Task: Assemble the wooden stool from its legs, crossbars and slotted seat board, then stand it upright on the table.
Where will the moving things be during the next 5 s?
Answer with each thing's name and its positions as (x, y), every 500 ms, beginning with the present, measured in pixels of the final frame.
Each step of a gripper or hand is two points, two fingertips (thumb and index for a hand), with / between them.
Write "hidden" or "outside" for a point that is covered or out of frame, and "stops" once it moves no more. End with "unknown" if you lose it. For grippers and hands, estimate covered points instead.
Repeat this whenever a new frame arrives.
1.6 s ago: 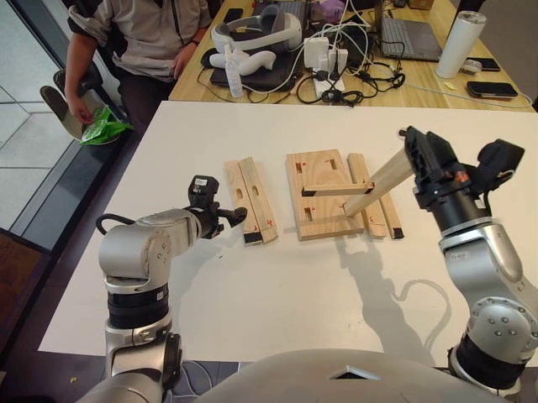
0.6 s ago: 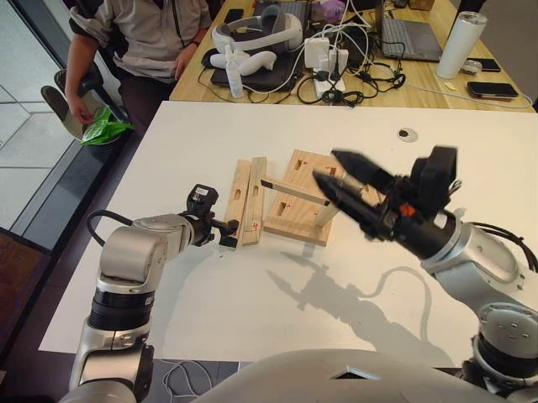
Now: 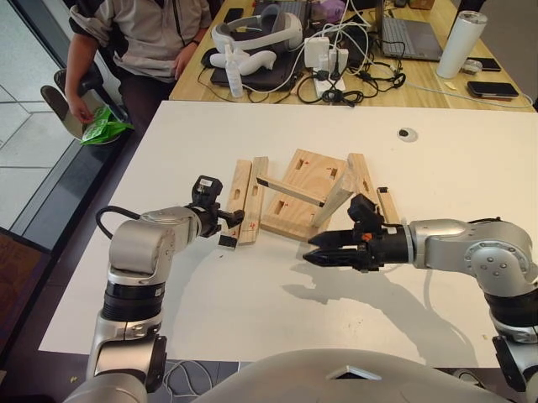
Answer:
slotted wooden seat board: (305, 194) (305, 195) (304, 195) (305, 190) (309, 177) stops
wooden leg marked 1: (335, 196) (334, 196) (332, 196) (338, 185) (352, 163) (352, 163) (352, 163) (352, 163) (352, 163) (347, 164) (347, 164)
wooden crossbar with black ends: (291, 191) (290, 190) (288, 190) (293, 181) (309, 163) (309, 163) (309, 163) (309, 162) (309, 162) (304, 162) (304, 162)
wooden leg marked 2: (236, 202) (235, 203) (233, 204) (232, 204) (233, 204) (233, 204) (228, 162) (218, 73) (227, 9) (249, 12) (247, 11)
left gripper: (244, 214)/(235, 215) (238, 217)/(228, 218) (233, 220)/(221, 221) (235, 217)/(222, 218) (239, 214)/(224, 214) (236, 221)/(221, 219) (234, 179)/(212, 175) (233, 83)/(200, 75) (250, 18)/(208, 5) (270, 42)/(229, 26) (268, 63)/(226, 47)
right gripper: (303, 256)/(308, 241) (317, 256)/(322, 239) (331, 257)/(336, 237) (315, 251)/(322, 234) (303, 234)/(312, 222) (291, 221)/(296, 213) (278, 168)/(283, 164) (264, 72)/(274, 69) (252, 0)/(267, 0) stops

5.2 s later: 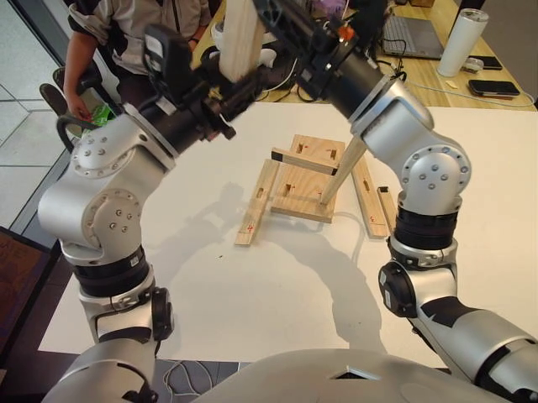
wooden leg marked 2: (246, 10) (272, 4) (329, 89) (321, 130) (303, 154) (304, 157) (305, 161) (287, 149) (257, 125) (175, 87) (193, 123)
left gripper: (268, 70)/(225, 55) (235, 145)/(208, 122) (209, 19)/(193, 9) (290, 96)/(289, 65) (338, 171)/(337, 139) (340, 160)/(338, 137) (342, 150)/(339, 134) (318, 130)/(312, 119) (277, 106)/(268, 96) (182, 59)/(167, 56) (189, 101)/(170, 105)
right gripper: (250, 0)/(267, 0) (290, 0)/(309, 0) (327, 149)/(345, 132) (330, 197)/(344, 173) (322, 215)/(333, 188) (322, 213)/(332, 188) (322, 211)/(331, 188) (332, 183)/(341, 161) (350, 139)/(357, 117) (401, 59)/(412, 52) (368, 137)/(387, 128)

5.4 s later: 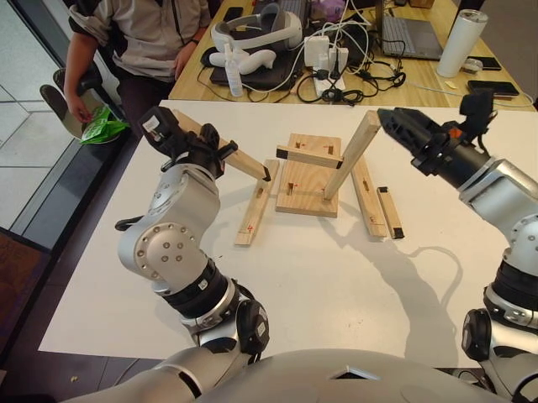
slotted wooden seat board: (309, 174) (310, 173) (312, 174) (306, 172) (304, 171) (303, 171) (299, 170) (293, 169) (293, 170) (295, 171) (297, 172)
wooden leg marked 1: (352, 156) (354, 155) (357, 154) (334, 156) (325, 157) (322, 157) (317, 153) (313, 145) (316, 147) (320, 151) (324, 155)
wooden crossbar with black ends: (309, 157) (311, 157) (314, 158) (295, 152) (288, 149) (284, 149) (279, 147) (274, 146) (276, 147) (280, 149) (284, 152)
wooden leg marked 2: (220, 146) (244, 148) (268, 160) (254, 154) (246, 143) (243, 137) (240, 140) (237, 145) (239, 146) (242, 147) (245, 147)
wooden leg marked 4: (257, 201) (257, 201) (258, 201) (249, 199) (245, 197) (244, 197) (242, 197) stops
left gripper: (209, 125)/(192, 133) (235, 126)/(217, 134) (262, 139)/(245, 145) (248, 132)/(231, 136) (245, 121)/(226, 122) (247, 117)/(228, 116) (244, 121)/(225, 120) (237, 127)/(219, 126) (240, 128)/(222, 127) (245, 128)/(226, 127) (250, 128)/(231, 127)
right gripper: (378, 112)/(395, 108) (363, 144)/(374, 140) (357, 163)/(367, 157) (352, 160)/(360, 156) (349, 162)/(356, 158) (348, 164)/(355, 160) (347, 152)/(355, 149) (346, 132)/(356, 131) (338, 130)/(349, 124) (329, 131)/(340, 120) (320, 133)/(331, 117)
hand on the left: (91, 115)/(87, 123) (90, 114)/(86, 121) (90, 115)/(87, 123) (91, 116)/(87, 123) (91, 116)/(87, 123) (91, 116)/(87, 123) (87, 114)/(83, 121) (80, 110)/(75, 117) (126, 82)/(122, 86) (184, 49)/(182, 48) (242, 15)/(243, 9)

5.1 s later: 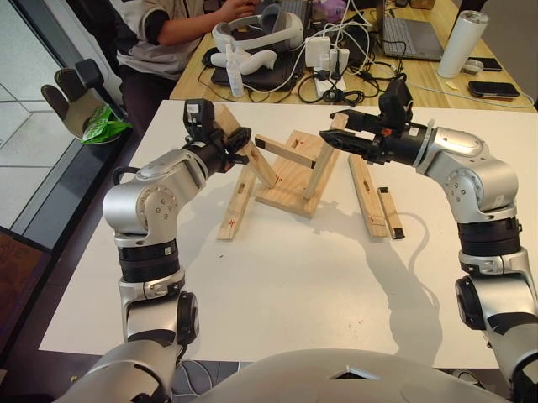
wooden leg marked 2: (245, 147) (253, 143) (261, 137) (256, 141) (255, 142) (255, 141) (255, 139) (256, 135) (256, 132) (251, 133) (246, 135)
left gripper: (250, 128)/(232, 127) (258, 124)/(240, 122) (267, 117)/(248, 115) (260, 121)/(241, 121) (260, 126)/(241, 126) (263, 130)/(243, 129) (267, 129)/(242, 127) (271, 124)/(240, 121) (276, 118)/(238, 115) (269, 91)/(232, 86) (261, 63)/(225, 57)
right gripper: (319, 133)/(329, 116) (324, 138)/(334, 120) (328, 140)/(337, 122) (325, 143)/(335, 124) (324, 142)/(333, 123) (322, 140)/(332, 121) (321, 138)/(331, 119) (318, 135)/(329, 117) (316, 133)/(328, 115) (313, 136)/(324, 118) (309, 139)/(320, 120)
hand on the left: (254, 8)/(255, 2) (256, 9)/(256, 2) (256, 9)/(255, 3) (254, 9)/(252, 2) (253, 10)/(251, 3) (253, 11)/(251, 5) (250, 12)/(249, 5) (244, 11)/(247, 4) stops

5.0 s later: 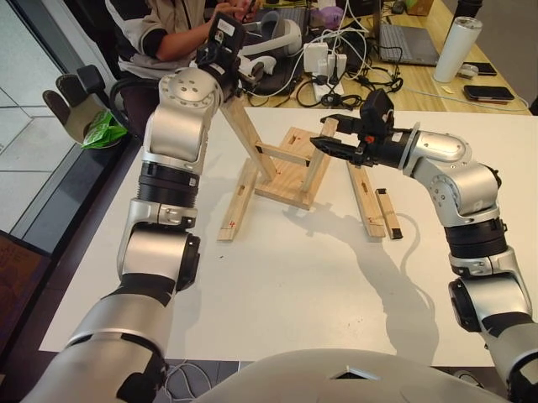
slotted wooden seat board: (295, 167) (295, 165) (297, 163) (299, 163) (299, 164) (310, 173) (313, 182) (316, 188) (317, 184) (319, 179) (323, 176)
wooden leg marked 1: (319, 155) (320, 153) (323, 150) (326, 150) (334, 152) (288, 161) (307, 176) (325, 185) (345, 174) (365, 163) (386, 151)
wooden crossbar with black ends: (282, 154) (283, 150) (285, 149) (288, 149) (294, 154) (328, 163) (339, 168) (349, 170) (357, 159) (364, 148) (373, 137)
wooden leg marked 2: (246, 135) (248, 133) (250, 132) (253, 132) (256, 139) (367, 149) (372, 149) (376, 146) (375, 133) (375, 120) (372, 108)
wooden leg marked 3: (367, 194) (367, 194) (367, 194) (367, 194) (367, 194) (369, 194) (368, 193) (368, 193) (371, 192) (374, 191) (380, 189)
wooden crossbar with black ends: (390, 212) (390, 212) (390, 212) (390, 212) (390, 212) (391, 212) (391, 212) (392, 212) (395, 212) (398, 211) (405, 210)
left gripper: (261, 63)/(225, 57) (270, 29)/(231, 27) (206, 0)/(172, 0) (229, 94)/(195, 91) (265, 88)/(229, 84) (318, 99)/(281, 91) (340, 87)/(304, 81) (353, 84)/(320, 80) (334, 119)/(309, 110) (315, 154)/(299, 140) (309, 189)/(297, 171)
right gripper: (309, 139)/(320, 120) (311, 146)/(325, 127) (361, 81)/(367, 71) (293, 193)/(292, 165) (319, 207)/(329, 185) (366, 165)/(376, 158) (319, 215)/(327, 194) (284, 251)/(292, 219) (300, 227)/(312, 198) (316, 204)/(331, 177) (334, 183)/(352, 159)
hand on the left: (241, 11)/(246, 4) (239, 8)/(244, 2) (234, 7)/(238, 1) (238, 8)/(242, 1) (233, 8)/(238, 1) (232, 8)/(235, 1) (233, 8)/(237, 1) (233, 9)/(236, 2) (226, 8)/(228, 1) (219, 7)/(220, 0) (201, 29)/(201, 26)
hand on the right: (250, 11)/(248, 4) (249, 8)/(245, 2) outside (247, 8)/(245, 2) (243, 7)/(240, 1) (242, 7)/(239, 1) (243, 8)/(240, 1) (243, 8)/(241, 2) (242, 7)/(243, 4) stops

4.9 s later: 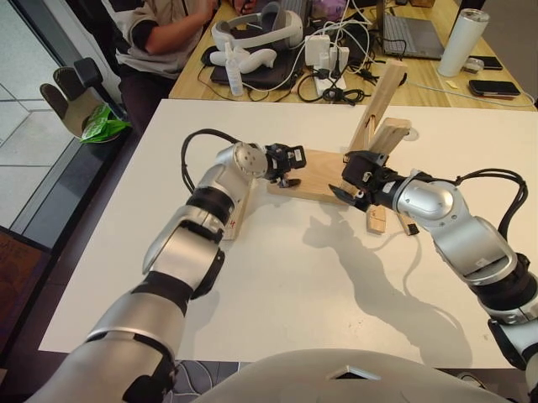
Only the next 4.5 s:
slotted wooden seat board: (320, 175) (334, 179) (340, 179) (349, 184) (353, 193) (353, 195) (353, 195) (343, 192) (331, 190) (320, 192)
wooden leg marked 1: (381, 154) (406, 139) (412, 137) (419, 134) (421, 131) (421, 130) (420, 130) (392, 120) (359, 109) (332, 107)
wooden crossbar with black ends: (371, 139) (383, 128) (386, 125) (389, 125) (387, 127) (385, 127) (384, 128) (357, 124) (326, 122) (303, 125)
wooden leg marked 2: (374, 110) (366, 102) (370, 100) (367, 101) (359, 106) (357, 108) (356, 108) (326, 111) (292, 116) (270, 128)
wooden leg marked 3: (376, 190) (398, 184) (403, 181) stops
wooden crossbar with black ends: (401, 211) (421, 206) (425, 202) (426, 201) (419, 199) stops
left gripper: (300, 181)/(290, 165) (343, 219)/(324, 196) (303, 165)/(284, 156) (312, 181)/(294, 168) (346, 221)/(329, 204) (337, 195)/(316, 180) (285, 91)/(253, 87) (274, 64)/(243, 62) (275, 60)/(246, 59) (266, 60)/(235, 60)
right gripper: (329, 185)/(346, 160) (356, 176)/(376, 156) (353, 184)/(361, 179) (422, 207)/(434, 205) (393, 195)/(404, 190) (353, 120)/(377, 119) outside outside (369, 114)/(376, 112) (335, 170)/(342, 165)
hand on the left: (214, 7)/(214, 0) (150, 118)/(149, 128) (152, 117)/(147, 131) (151, 115)/(146, 131) (151, 115)/(146, 131) (152, 116)/(147, 132) (151, 117)/(146, 133) (150, 117)/(145, 133) (150, 115)/(145, 131) (151, 109)/(148, 120)

